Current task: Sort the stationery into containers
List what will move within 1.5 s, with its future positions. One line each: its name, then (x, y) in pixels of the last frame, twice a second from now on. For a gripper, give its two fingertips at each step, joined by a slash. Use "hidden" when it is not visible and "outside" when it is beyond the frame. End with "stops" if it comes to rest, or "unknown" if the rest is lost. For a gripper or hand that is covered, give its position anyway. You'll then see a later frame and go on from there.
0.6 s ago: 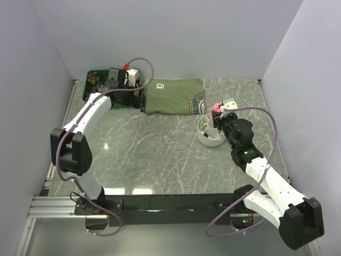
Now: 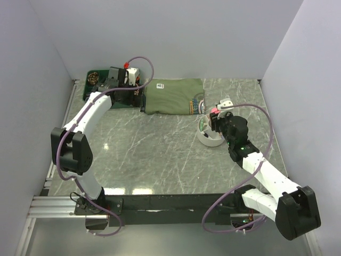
pink-capped glue bottle: (214, 114) (214, 123) stops
robot's left gripper: (126, 100)/(142, 104) (141, 101)/(157, 106) (150, 98)/(166, 103) (146, 96)/(163, 101)
robot's right gripper: (211, 115)/(220, 112) (222, 105)/(236, 103) (244, 118)/(261, 125) (249, 127)/(265, 135)

